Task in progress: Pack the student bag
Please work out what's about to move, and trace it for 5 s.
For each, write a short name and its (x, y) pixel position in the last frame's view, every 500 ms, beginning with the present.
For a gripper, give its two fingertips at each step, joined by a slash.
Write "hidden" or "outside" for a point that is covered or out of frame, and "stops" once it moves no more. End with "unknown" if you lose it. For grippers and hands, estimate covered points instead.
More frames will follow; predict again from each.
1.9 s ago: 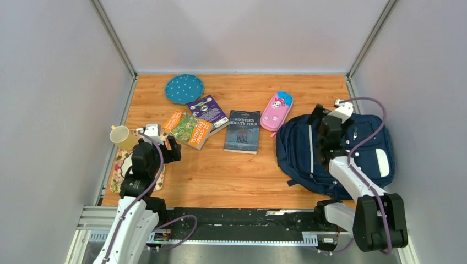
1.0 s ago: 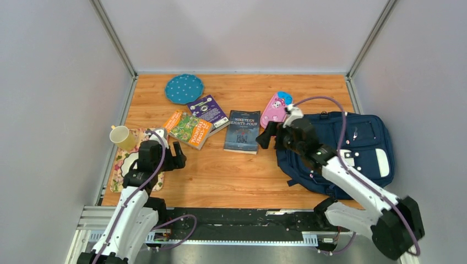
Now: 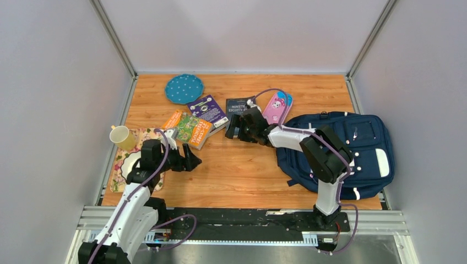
orange and green book: (188, 129) (188, 129) (183, 124) (177, 119) stops
robot's left gripper: (187, 160)/(201, 161) (205, 161)/(216, 162) (202, 143)/(215, 144) (192, 133)/(205, 133) (203, 140)/(215, 143) (213, 147)/(224, 151) (234, 141)/(243, 143) (241, 133)/(250, 133) (273, 144)/(282, 148) (279, 146)/(289, 146) (284, 150)/(284, 150)
robot's right gripper: (226, 135)/(242, 137) (226, 130)/(242, 133) (228, 126)/(244, 129) (232, 124)/(248, 127) (245, 121)/(261, 126) (289, 112)/(304, 124) (305, 134)/(318, 151) (322, 164)/(332, 185) (323, 163)/(332, 185) (326, 161)/(335, 183) (324, 158)/(334, 179)

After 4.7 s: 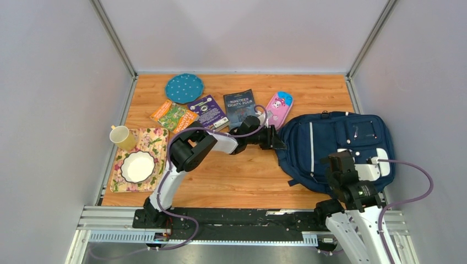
navy blue backpack: (337, 155) (330, 154) (310, 150) (268, 140) (269, 132) (271, 123) (268, 116) (242, 123) (218, 130) (205, 129) (195, 127)
pink pencil case: (277, 111) (277, 111) (277, 111) (277, 111) hidden hidden hidden hidden (277, 113) (291, 116) (308, 121)
robot's left gripper: (283, 148)/(287, 148) (283, 153)/(283, 153) (257, 132)/(257, 132) (217, 144)/(218, 144) (213, 149)/(213, 149) (218, 147)/(219, 148) (215, 113)/(215, 114) (182, 142)/(183, 142) (172, 149)/(172, 149) (163, 148)/(164, 148) (152, 146)/(152, 146)
robot's right gripper: (325, 160)/(334, 181) (325, 153)/(338, 173) (311, 142)/(324, 156) (286, 153)/(299, 164) (282, 168)/(294, 181) (299, 146)/(315, 158) (307, 116)/(327, 127) (295, 90)/(313, 100) (267, 84)/(281, 92) (254, 99)/(269, 105) (269, 103)/(285, 110)

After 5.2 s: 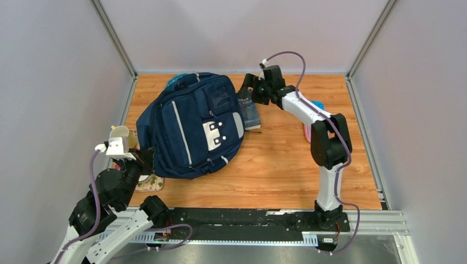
navy blue backpack: (190, 126) (189, 127) (188, 128) (188, 128) (195, 126) (211, 125) (237, 124) (245, 122) (240, 125) (235, 127) (240, 132)
dark Nineteen Eighty-Four book: (244, 112) (244, 112) (246, 112) (256, 112) (267, 116) (280, 122) (304, 131) (309, 132) (310, 133) (317, 142) (325, 150)
pink pencil case: (314, 123) (314, 123) (314, 123) (314, 123) (314, 123) (320, 125) (348, 141) (357, 145) (358, 148) (360, 148) (361, 146)
robot's left gripper: (151, 146)/(152, 146) (149, 148)/(150, 148) (149, 148)/(150, 148) (149, 148)/(150, 148) (154, 147)/(155, 147) (183, 145)/(183, 145) (215, 147)/(215, 147) (210, 145)/(211, 145) (198, 144)/(199, 144) (192, 142)/(193, 143) (189, 137)/(190, 137)
robot's right gripper: (240, 95)/(255, 100) (234, 100)/(245, 105) (249, 105)/(258, 108) (259, 106)/(270, 110) (271, 111)/(283, 115) (278, 123)/(290, 130) (302, 133)/(313, 142) (294, 129)/(309, 138) (287, 108)/(302, 117) (283, 120)/(297, 128) (291, 146)/(306, 155)

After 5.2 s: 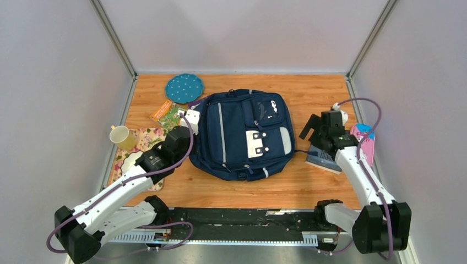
robot's left gripper: (194, 137)/(194, 137) (200, 141)/(201, 141) (202, 143)/(203, 143) (203, 144)/(203, 144) (203, 144)/(203, 144) (202, 143)/(203, 143) (202, 144)/(203, 144) (200, 146)/(200, 146) (198, 148)/(199, 148) (199, 149)/(200, 149) (201, 151)/(202, 151)
robot's right gripper: (303, 135)/(322, 145) (350, 134)/(367, 149) (357, 136)/(373, 150) (354, 134)/(370, 148) (346, 133)/(362, 144) (339, 132)/(357, 143) (350, 137)/(365, 151) (306, 120)/(322, 131) (270, 162)/(282, 172) (264, 167)/(276, 179) (270, 163)/(270, 164)

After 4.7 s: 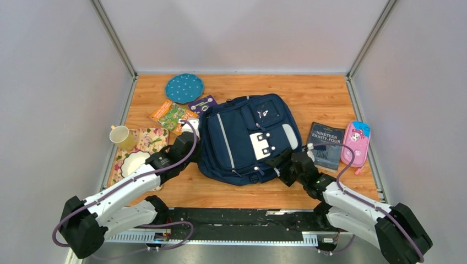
navy blue backpack: (248, 139) (250, 138) (252, 129) (249, 126) (247, 124) (247, 126) (247, 128) (251, 126) (248, 124) (246, 114) (240, 119)
robot's left gripper: (199, 149)/(200, 149) (195, 149)/(209, 151) (197, 131)/(213, 136) (229, 159)/(242, 172) (238, 153)/(252, 165) (249, 150)/(260, 160) (254, 142)/(256, 143) (247, 148)/(247, 148) (243, 165)/(243, 165) (253, 158)/(253, 158) (248, 146)/(248, 146)
robot's right gripper: (266, 161)/(275, 173) (273, 161)/(273, 161) (273, 140)/(273, 140) (270, 122)/(270, 122) (269, 125)/(269, 126) (269, 126)/(269, 127) (270, 129)/(270, 129) (273, 128)/(273, 128) (273, 117)/(273, 117) (265, 92)/(265, 92) (253, 75)/(253, 75)

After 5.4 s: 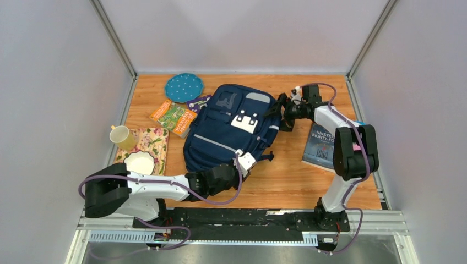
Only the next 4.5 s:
navy blue backpack: (233, 129) (238, 134) (239, 135) (239, 136) (242, 134) (245, 133) (247, 135) (248, 137) (248, 138) (243, 135)
robot's left gripper: (250, 172)/(250, 172) (257, 180)/(257, 180) (260, 180)/(260, 180) (259, 179)/(259, 179) (242, 179)/(242, 179) (240, 177)/(240, 177) (250, 179)/(250, 179) (253, 181)/(253, 181) (253, 182)/(253, 182) (228, 181)/(228, 181)
robot's right gripper: (264, 114)/(272, 125) (282, 134)/(294, 144) (261, 152)/(269, 162) (264, 159)/(264, 159) (270, 145)/(270, 145) (275, 130)/(285, 141) (273, 161)/(280, 174) (264, 156)/(270, 170) (266, 166)/(266, 166) (267, 156)/(267, 156)

